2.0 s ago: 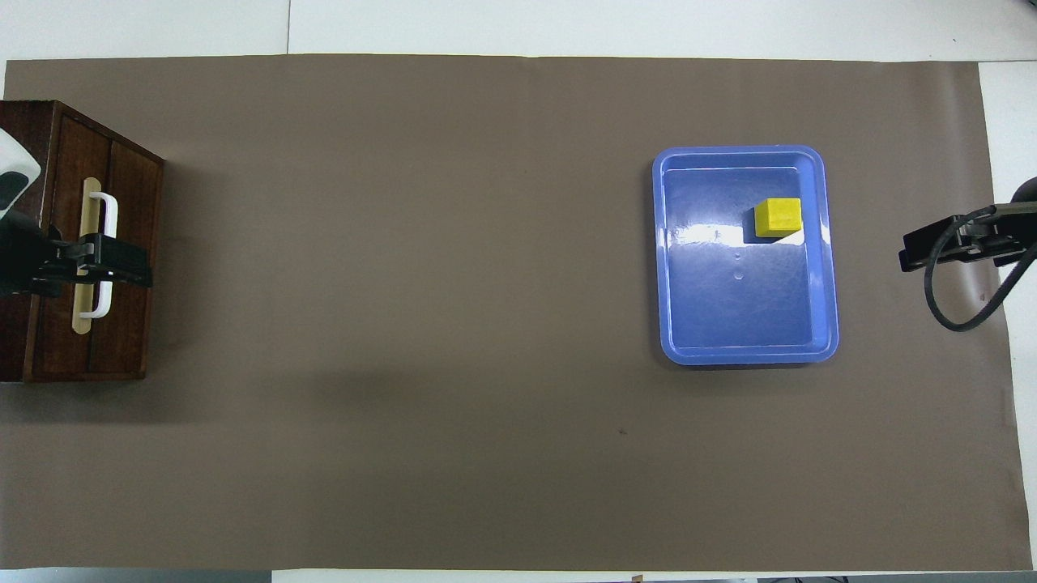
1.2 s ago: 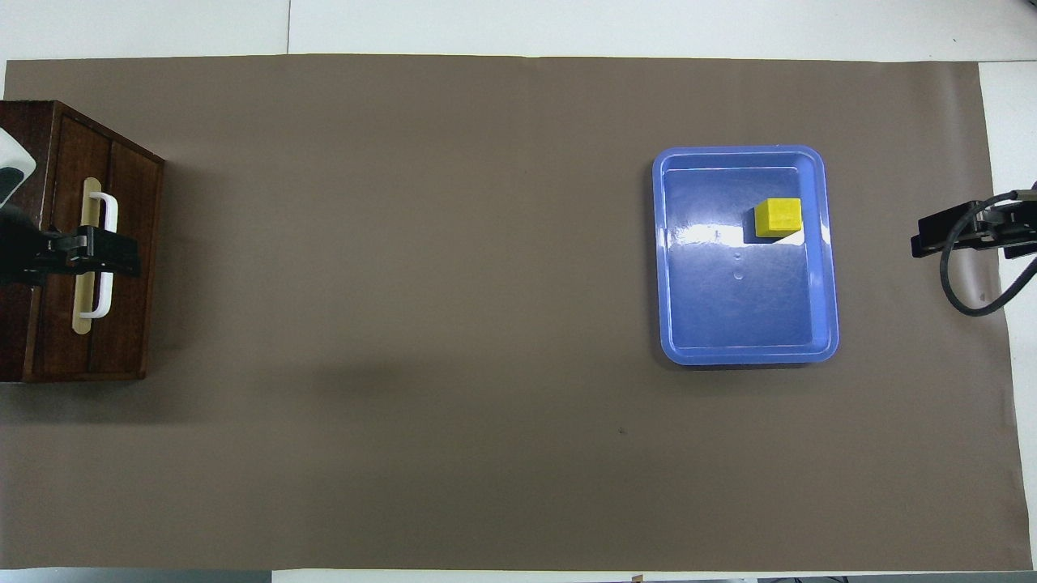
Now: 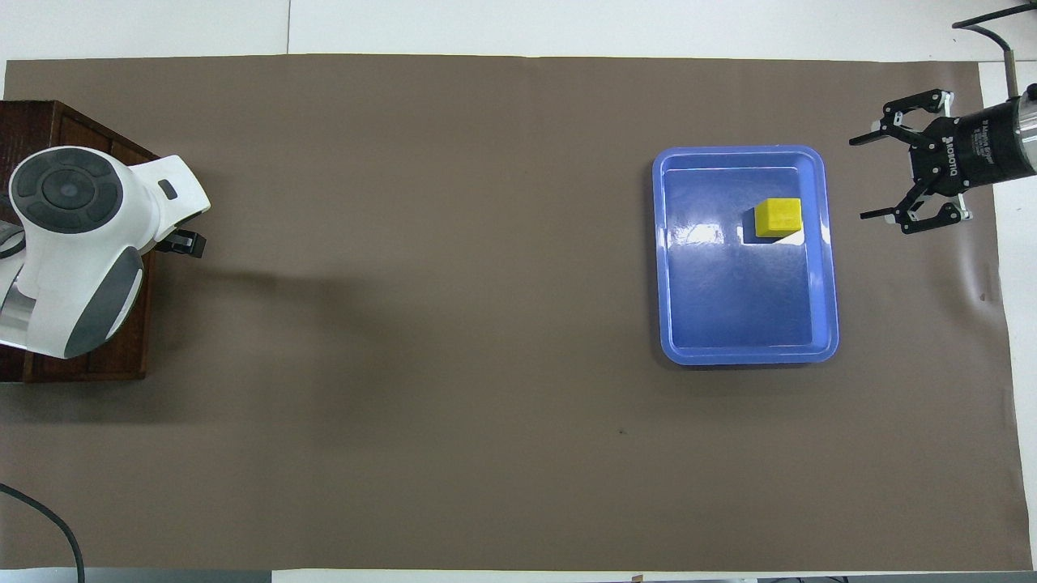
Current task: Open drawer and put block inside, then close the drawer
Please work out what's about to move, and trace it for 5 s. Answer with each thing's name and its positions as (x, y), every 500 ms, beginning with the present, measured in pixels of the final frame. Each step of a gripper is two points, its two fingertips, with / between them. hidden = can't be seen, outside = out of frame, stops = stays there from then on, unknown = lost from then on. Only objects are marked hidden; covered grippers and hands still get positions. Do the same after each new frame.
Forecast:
yellow block: (778, 217) (778, 217) (778, 217) (778, 217) (778, 217) (778, 217) (778, 220) (778, 222) (772, 200) (655, 209) (536, 220)
wooden drawer with white handle: (13, 245) (13, 245) (13, 245) (72, 245) (101, 245) (126, 245) stops
robot's left gripper: (177, 242)/(102, 224) (165, 241)/(91, 222) (178, 237)/(105, 223) (247, 229)/(179, 218) (271, 228)/(204, 217) (294, 232)/(228, 221) (283, 220)/(214, 211) (278, 203)/(203, 202) (263, 204)/(187, 220) (239, 205)/(169, 247) (274, 192)/(245, 263)
robot's right gripper: (864, 212)/(854, 145) (837, 243)/(831, 185) (813, 240)/(810, 183) (802, 246)/(799, 192) (794, 248)/(791, 194) (791, 247)/(789, 195) (787, 244)/(785, 203) (785, 241)/(783, 209) (781, 220)/(779, 187) (659, 206)/(651, 171) (550, 236)/(538, 202)

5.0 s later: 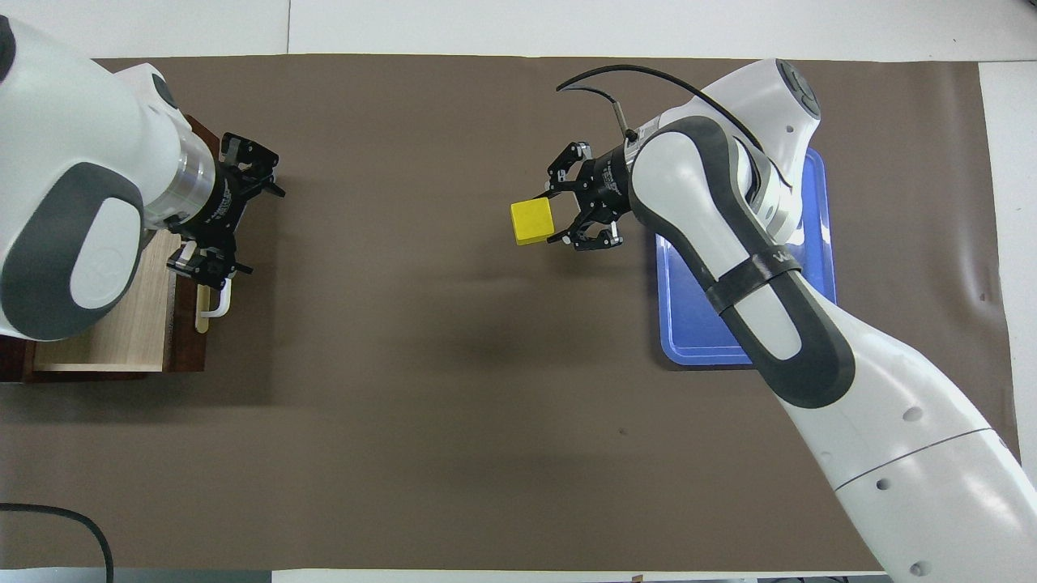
yellow block: (531, 220) (495, 228) (480, 232) hidden hidden hidden (488, 238) stops
robot's left gripper: (277, 191)/(249, 263) (382, 213)/(394, 279) (445, 233)/(468, 292) (446, 203)/(475, 260) (468, 204)/(488, 264) (473, 205)/(485, 266) (473, 213)/(479, 250) stops
robot's right gripper: (548, 236)/(536, 202) (504, 245)/(493, 210) (501, 248)/(490, 213) (501, 244)/(492, 209) (501, 244)/(493, 209) (501, 245)/(494, 210) (501, 251)/(494, 217) (501, 251)/(494, 217) (501, 251)/(494, 217) (501, 251)/(494, 217) (501, 250)/(495, 206)

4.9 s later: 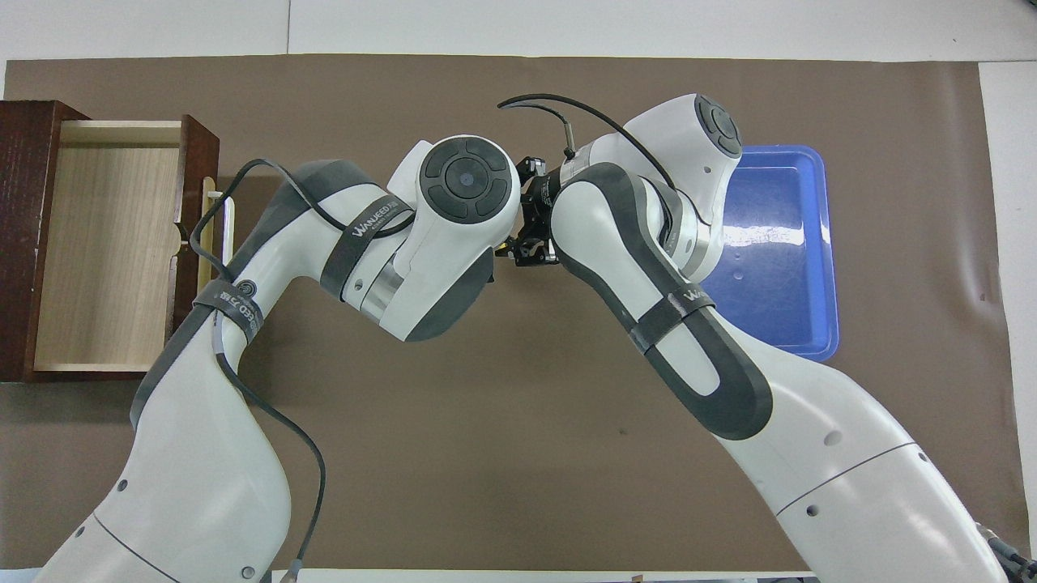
yellow block: (488, 238) (485, 241) (412, 241) (279, 233) (139, 221) (120, 246) (131, 262) (122, 267) stops
wooden drawer with white handle: (126, 245) (126, 245) (126, 245) (126, 245) (126, 245) (126, 245) (126, 245) (126, 245) (126, 245) (123, 245) (96, 245)
robot's left gripper: (471, 214)/(477, 251) (468, 223)/(473, 259) (402, 218)/(409, 256) (243, 193)/(247, 236) (97, 187)/(92, 233) (98, 223)/(91, 265) (113, 239)/(106, 277) (100, 220)/(88, 286) (173, 204)/(164, 276) (199, 215)/(195, 281) (165, 216)/(160, 282)
robot's right gripper: (500, 249)/(495, 211) (507, 248)/(501, 188) (541, 226)/(538, 166) (695, 215)/(675, 150) (869, 218)/(814, 176) (961, 208)/(883, 200) (979, 274)/(893, 274) (981, 259)/(895, 263) (972, 250)/(886, 255) (991, 250)/(904, 253) (1005, 266)/(919, 268)

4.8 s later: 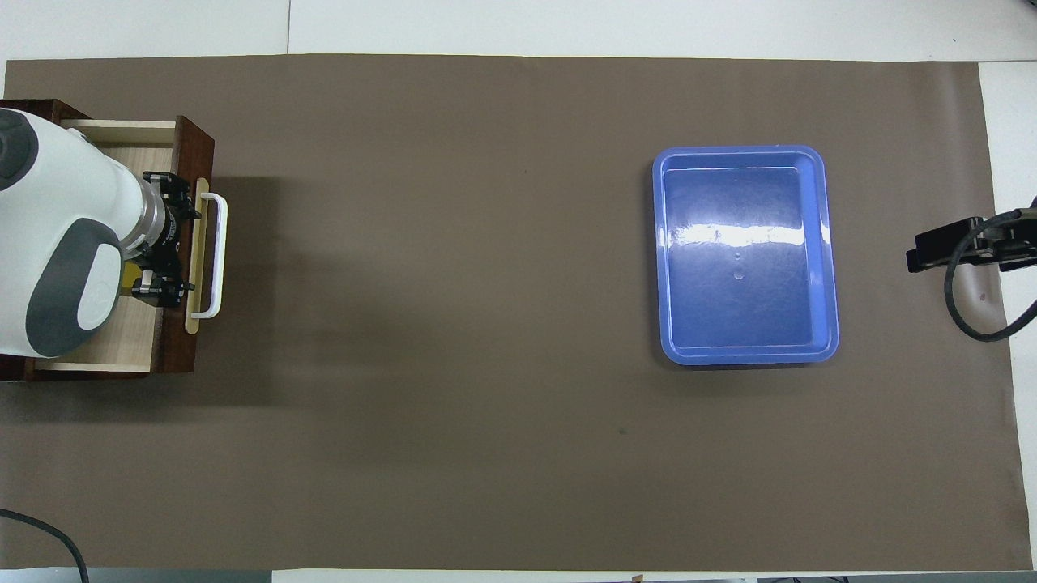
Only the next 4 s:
wooden drawer with white handle: (118, 245) (62, 245) (13, 245) stops
robot's left gripper: (189, 216)/(184, 282) (106, 216)/(101, 283) (69, 222)/(62, 289) (91, 229)/(57, 293) (133, 281)/(56, 328) (152, 271)/(69, 293) (152, 268)/(67, 276) (142, 274)/(55, 280) (142, 275)/(56, 281)
robot's right gripper: (1001, 261)/(914, 261) (1019, 269)/(933, 272) (1028, 266)/(940, 269) stops

